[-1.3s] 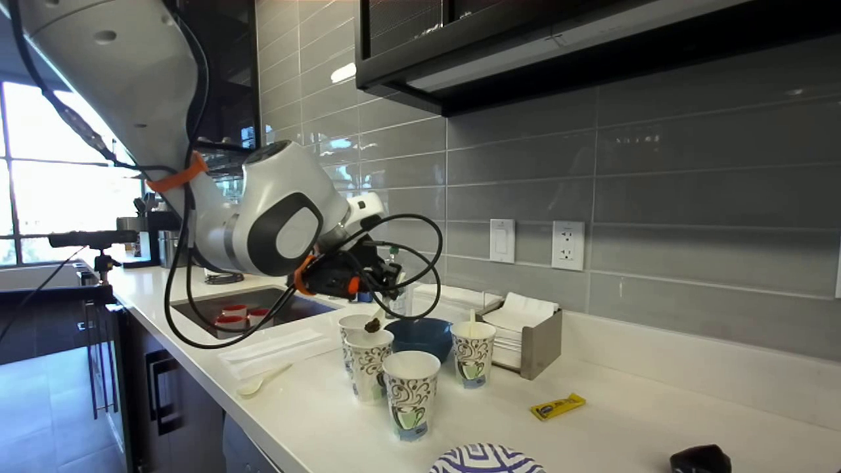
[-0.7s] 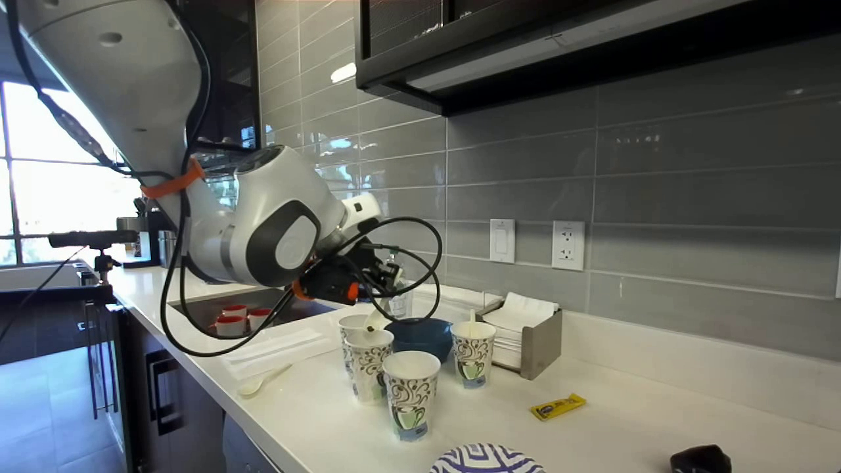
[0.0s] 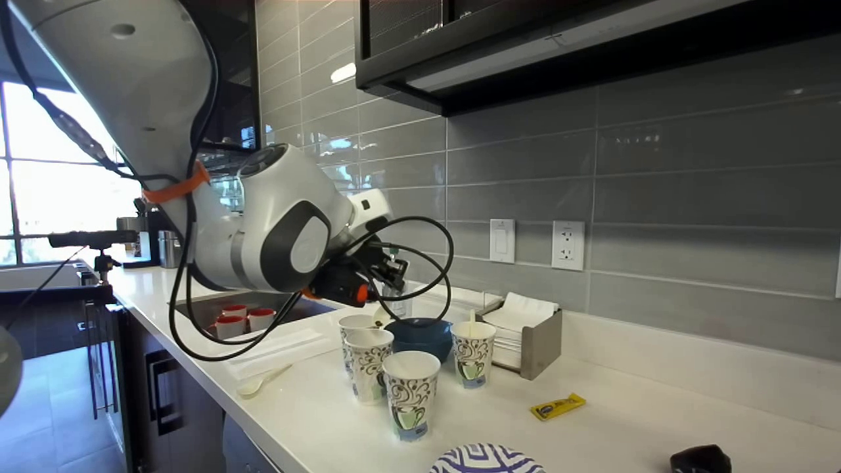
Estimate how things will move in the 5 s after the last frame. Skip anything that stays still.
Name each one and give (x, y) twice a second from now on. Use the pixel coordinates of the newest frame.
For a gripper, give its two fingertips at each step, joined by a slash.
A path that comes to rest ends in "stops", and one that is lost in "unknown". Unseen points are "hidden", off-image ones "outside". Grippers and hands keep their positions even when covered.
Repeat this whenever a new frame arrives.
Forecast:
cream plastic spoon: (381, 311) (381, 308) (380, 309) (377, 307) (370, 295) (336, 284) (291, 307) (282, 318) (264, 349) (261, 373) (270, 389)
gripper: (398, 286)/(393, 285) (398, 278)/(392, 277) (396, 282)/(391, 280) (390, 280)/(385, 278) (384, 277)/(379, 276) (349, 271)/(344, 271) (308, 295)/(303, 296) (306, 299)/(301, 300) (279, 340)/(273, 341) (277, 362)/(271, 362) (286, 378)/(280, 378)

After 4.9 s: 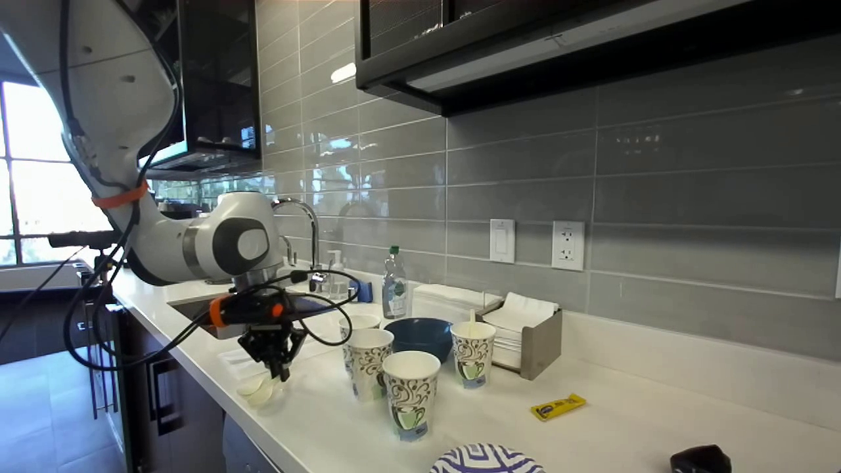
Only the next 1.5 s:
gripper: (284, 377)/(278, 377) (297, 376)/(281, 376) (305, 345)/(270, 347) (293, 291)/(260, 296)

